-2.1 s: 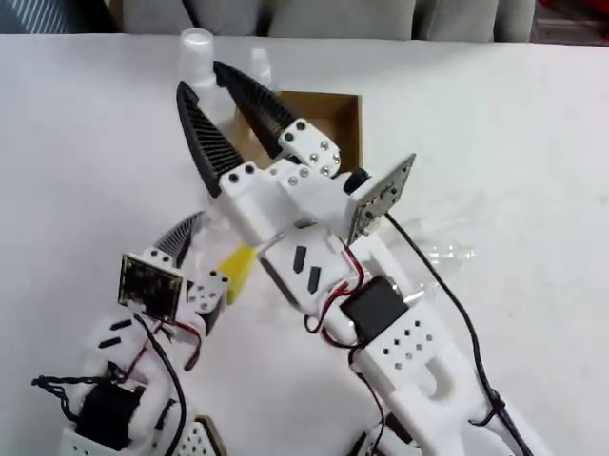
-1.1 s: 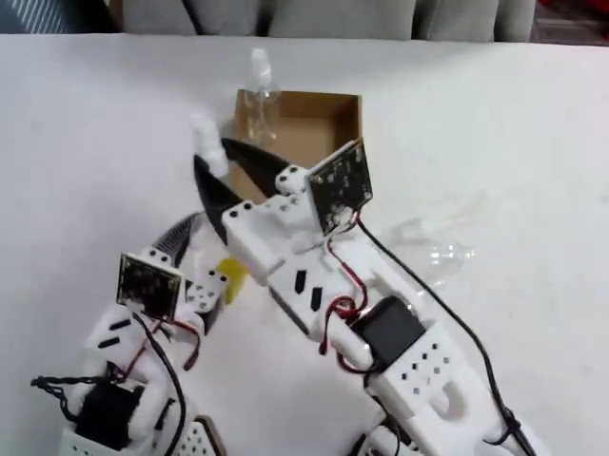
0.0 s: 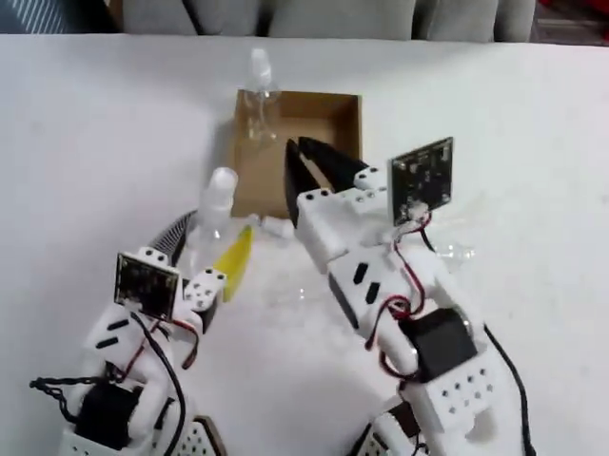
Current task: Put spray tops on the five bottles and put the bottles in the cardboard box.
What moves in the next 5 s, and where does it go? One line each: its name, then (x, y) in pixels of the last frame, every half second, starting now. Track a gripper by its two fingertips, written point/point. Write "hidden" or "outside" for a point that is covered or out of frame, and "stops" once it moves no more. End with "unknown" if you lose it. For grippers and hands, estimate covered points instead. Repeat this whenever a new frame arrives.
clear plastic bottle: (206, 251) (216, 255) (221, 261) (220, 254) (218, 218) (223, 190) (235, 172) (253, 144) (264, 128) (259, 131) (259, 137)
white spray top: (220, 195) (225, 203) (233, 209) (230, 201) (209, 190) (213, 160) (234, 123) (253, 102) (269, 79) (265, 84) (264, 93)
left gripper: (198, 210)/(249, 225) (208, 215)/(260, 234) (216, 221)/(268, 242) (212, 211)/(265, 230) (190, 188)/(259, 199) (195, 157)/(264, 169) (218, 126)/(278, 143) (239, 100)/(294, 115) (249, 94)/(296, 104) (244, 97)/(289, 103) (244, 106)/(288, 112)
right gripper: (289, 140)/(301, 137) (255, 163)/(265, 160) (250, 183)/(258, 179) (302, 201)/(312, 199) (338, 228)/(349, 228) (383, 244)/(393, 245) (429, 250)/(438, 252) (433, 253)/(441, 256) stops

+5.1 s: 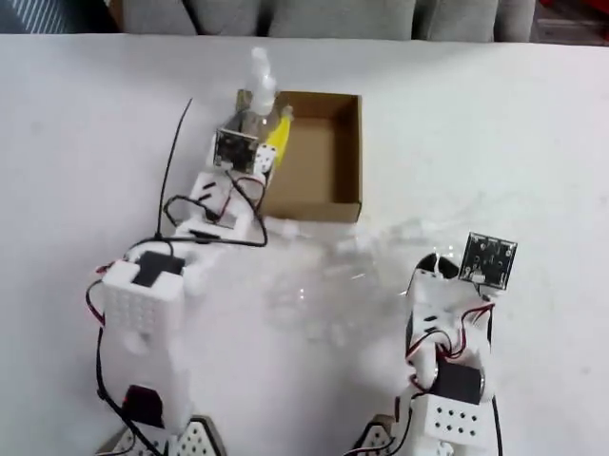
left gripper: (244, 108)/(288, 114) (242, 111)/(287, 117) (240, 112)/(286, 120) (237, 114)/(286, 124) (231, 118)/(285, 131) (225, 122)/(283, 139) (215, 122)/(278, 142) (206, 148)/(270, 168) (157, 159)/(167, 161) (108, 203)/(116, 203) (116, 238)/(125, 239)
right gripper: (433, 253)/(441, 256) (433, 253)/(441, 256) (433, 253)/(441, 256) (433, 253)/(441, 256) (433, 253)/(441, 256) (433, 253)/(441, 256) (433, 253)/(441, 256) (433, 253)/(441, 256) (439, 253)/(446, 256) (442, 252)/(450, 253) (426, 235)/(435, 235)

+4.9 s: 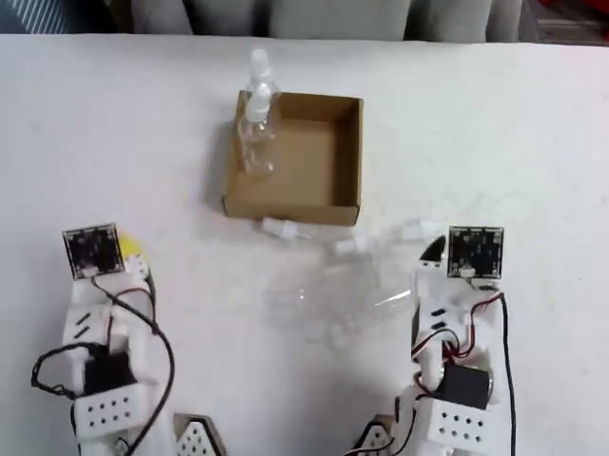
clear plastic bottle: (319, 288) (319, 288) (319, 288) hidden (319, 288) (319, 288) (317, 288) (303, 283) (278, 281) (259, 279) (259, 279)
left gripper: (112, 231)/(121, 232) (133, 266)/(141, 267) (132, 278)/(140, 280) stops
right gripper: (443, 236)/(452, 237) (359, 232)/(368, 229) (328, 293)/(336, 285) (306, 313)/(308, 294) (304, 309)/(299, 276) (309, 308)/(297, 268) (312, 300)/(301, 262) (284, 264)/(320, 239) (259, 264)/(300, 252) (240, 265)/(284, 261) (274, 255)/(315, 248)

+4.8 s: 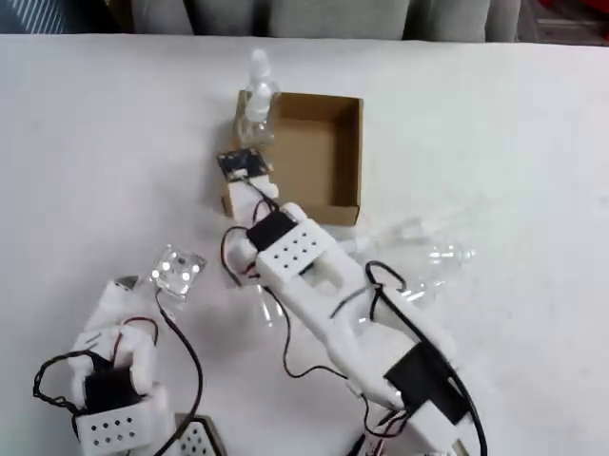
clear plastic bottle: (260, 279) (259, 278) (261, 278) (261, 279) (261, 279) (262, 279) (261, 279) (257, 281) (248, 284) (221, 283) (215, 282)
left gripper: (132, 278)/(140, 280) (132, 268)/(140, 270) (125, 258)/(133, 259) (150, 257)/(182, 255) (175, 256)/(230, 251) (199, 258)/(271, 250) (219, 276)/(278, 263) (224, 274)/(277, 264) (224, 271)/(270, 268) (206, 283)/(268, 295) (198, 276)/(262, 282)
right gripper: (239, 266)/(285, 256) (327, 237)/(362, 236) (409, 233)/(425, 233) stops

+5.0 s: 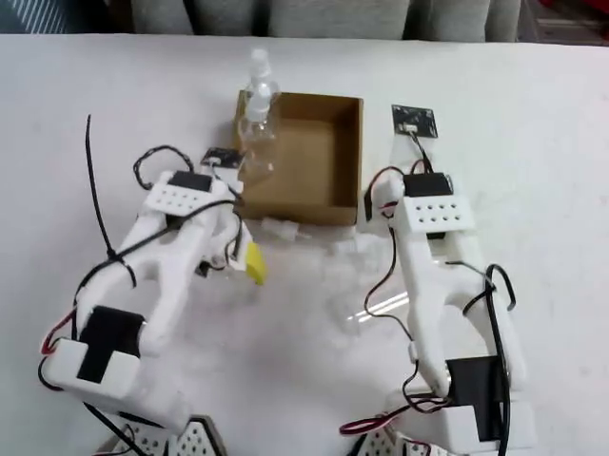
clear plastic bottle: (215, 282) (216, 282) (214, 282) (195, 279) (171, 270) stops
left gripper: (198, 276)/(262, 282) (199, 278)/(256, 285) (197, 278)/(249, 283) (176, 268)/(228, 267) (147, 255)/(200, 250) stops
right gripper: (406, 233)/(421, 233) (406, 233)/(421, 233) (406, 233)/(420, 233) (397, 234)/(412, 232) (369, 240)/(385, 231) (366, 251)/(381, 232) (374, 255)/(383, 232) (439, 238)/(451, 226) (503, 220)/(518, 219) (528, 233)/(544, 231) (543, 254)/(558, 249)

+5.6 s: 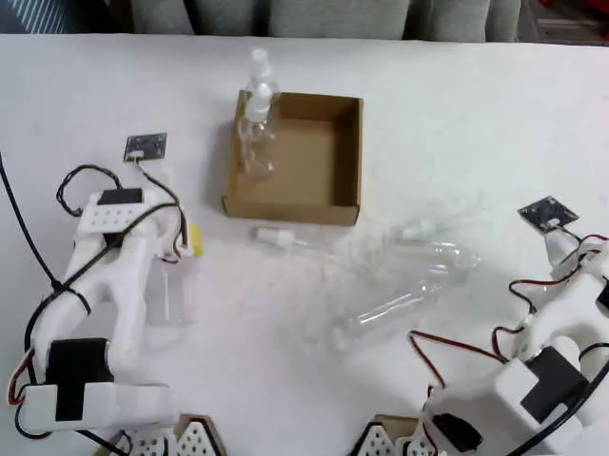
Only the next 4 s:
clear plastic bottle: (170, 271) (170, 271) (170, 271) (187, 225) (207, 222) (216, 235) (222, 248) stops
white spray top: hidden hidden hidden hidden (377, 116) (316, 80) (250, 54) (229, 98) (227, 117)
left gripper: (147, 256)/(199, 253) (147, 256)/(199, 253) (147, 255)/(199, 252) (171, 188)/(229, 189) (194, 181)/(248, 185) (210, 192)/(260, 204) (222, 202)/(268, 222) stops
right gripper: (561, 279)/(576, 270) (559, 282)/(573, 272) (565, 275)/(580, 269) (519, 188)/(541, 188) (389, 127)/(419, 120) (295, 87)/(333, 73) (226, 67)/(267, 47) (208, 106)/(244, 84) (207, 124)/(240, 102)

